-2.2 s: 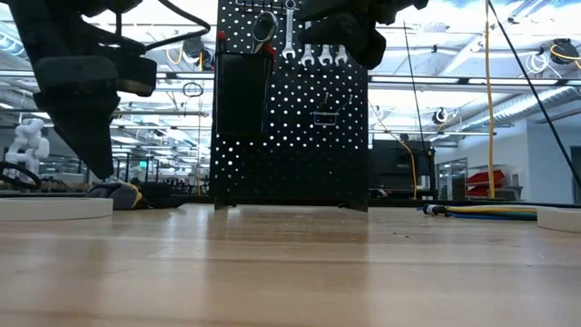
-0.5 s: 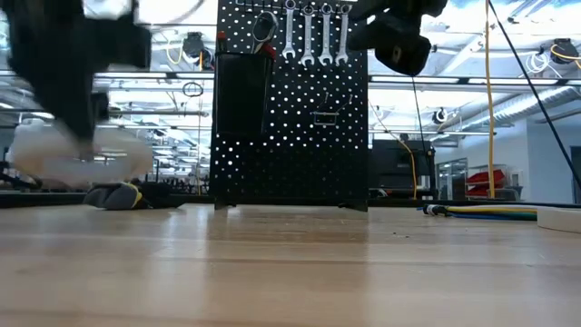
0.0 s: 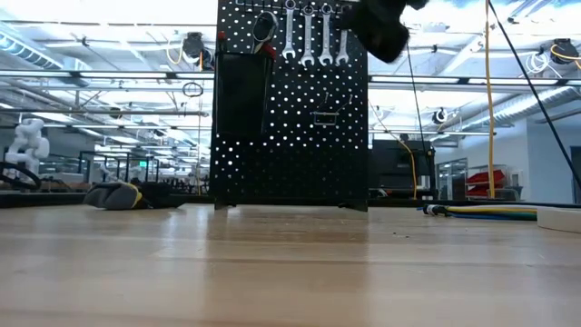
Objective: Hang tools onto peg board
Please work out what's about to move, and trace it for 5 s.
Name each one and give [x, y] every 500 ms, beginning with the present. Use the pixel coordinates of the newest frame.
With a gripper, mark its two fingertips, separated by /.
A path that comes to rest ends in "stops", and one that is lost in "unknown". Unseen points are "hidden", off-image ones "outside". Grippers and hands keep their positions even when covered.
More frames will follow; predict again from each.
robot's right gripper: [336, 4]/[334, 28] outside outside outside outside outside outside outside outside outside [413, 2]/[412, 12]

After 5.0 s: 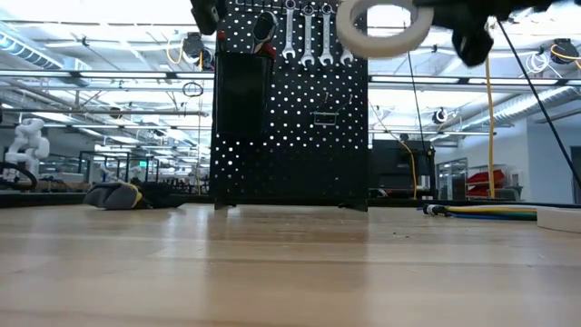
masking tape roll: [384, 24] [364, 67] [344, 94] [337, 112] [334, 118] [331, 128] [323, 114] [327, 121] [328, 125] stops
robot's left gripper: outside outside outside outside outside outside [231, 1]/outside [225, 13]/outside [224, 12]/outside [220, 7]/outside [220, 7]/outside
robot's right gripper: [413, 2]/[412, 12] [391, 47]/[389, 54] [367, 81]/[366, 87] [357, 100]/[358, 104] [354, 109]/[356, 114] [349, 109]/[357, 118] [347, 104]/[352, 110] [352, 112]/[355, 115] [353, 111]/[355, 113] [358, 106]/[360, 107] [341, 83]/[341, 83]

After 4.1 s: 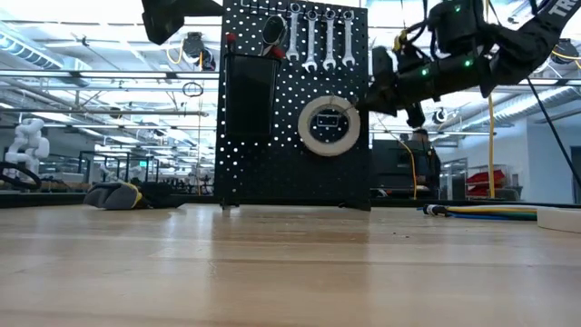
robot's left gripper: [223, 11]/outside [220, 7]/outside [220, 8]/outside [221, 9]/outside [221, 8]/outside [204, 16]/outside [116, 51]/[85, 13] outside outside outside outside
robot's right gripper: [352, 103]/[354, 105] [354, 95]/[356, 96] [335, 81]/[335, 81] [325, 100]/[325, 101] [331, 105]/[331, 105] [332, 90]/[332, 90] [325, 70]/[325, 70] [334, 30]/[334, 30] [365, 31]/[365, 31] [387, 68]/[387, 68] [396, 67]/[396, 67]

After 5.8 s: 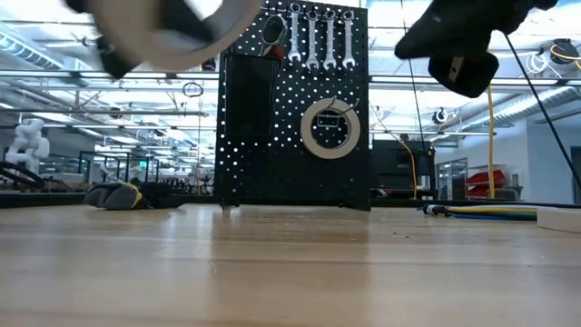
masking tape roll: [174, 13] [267, 20] [273, 60] [273, 78] [287, 74] [322, 38] [349, 15] [348, 45] [346, 75] [346, 98] [339, 120]
robot's left gripper: [204, 57]/[205, 46] [271, 36]/[273, 32] [265, 75]/[269, 73] [265, 86]/[268, 84] [261, 83]/[268, 76] [226, 36]/[231, 25] [229, 28]/[233, 15] [236, 18]/[241, 2] stops
robot's right gripper: [395, 57]/[395, 57] [348, 5]/[350, 18] outside/[332, 45] [297, 30]/[309, 65] [312, 72]/[318, 83] [354, 56]/[356, 65] outside [379, 11]/[375, 17] [372, 66]/[369, 69] [370, 82]/[368, 84] [365, 107]/[364, 109]

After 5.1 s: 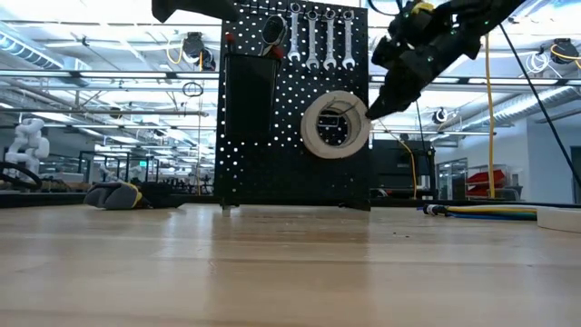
robot's left gripper: [238, 17]/[245, 0] [236, 19]/[243, 2] [237, 18]/[243, 2] [237, 18]/[243, 1] [238, 19]/[243, 4] [238, 19]/[243, 4] [228, 28]/[232, 14] outside outside [225, 35]/[225, 35] [230, 63]/[230, 63]
robot's right gripper: [366, 113]/[365, 116] [373, 110]/[374, 114] [360, 57]/[360, 63] [345, 59]/[345, 59] [338, 82]/[338, 82] [339, 98]/[339, 98] [336, 105]/[336, 105] [341, 80]/[341, 80] [358, 40]/[358, 40] [366, 19]/[366, 19] [389, 11]/[389, 11]

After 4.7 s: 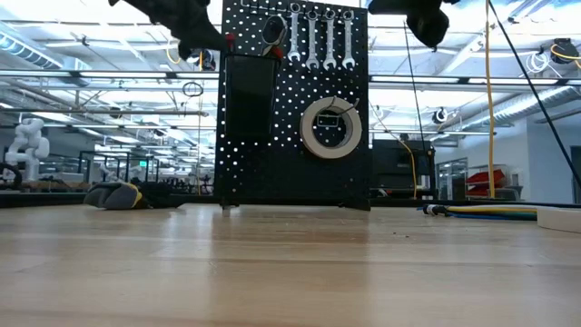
masking tape roll: [576, 219] [576, 219] [576, 219] [576, 219] [576, 219] [576, 219] [576, 219] [538, 172] [476, 94] [415, 16] [391, 28]
robot's left gripper: [229, 47]/[229, 47] [229, 70]/[229, 70] [224, 66]/[224, 66] [197, 32]/[198, 25] [188, 27]/[185, 13] [195, 44]/[191, 27] [199, 59]/[195, 42] [210, 47]/[206, 29] [238, 10]/outside outside [293, 19]/outside
robot's right gripper: [370, 11]/[370, 11] [414, 17]/[414, 17] [496, 60]/[496, 60] [550, 95]/[550, 97] outside outside outside outside [508, 148]/[517, 153] [406, 32]/[412, 40] [392, 69]/[398, 76]

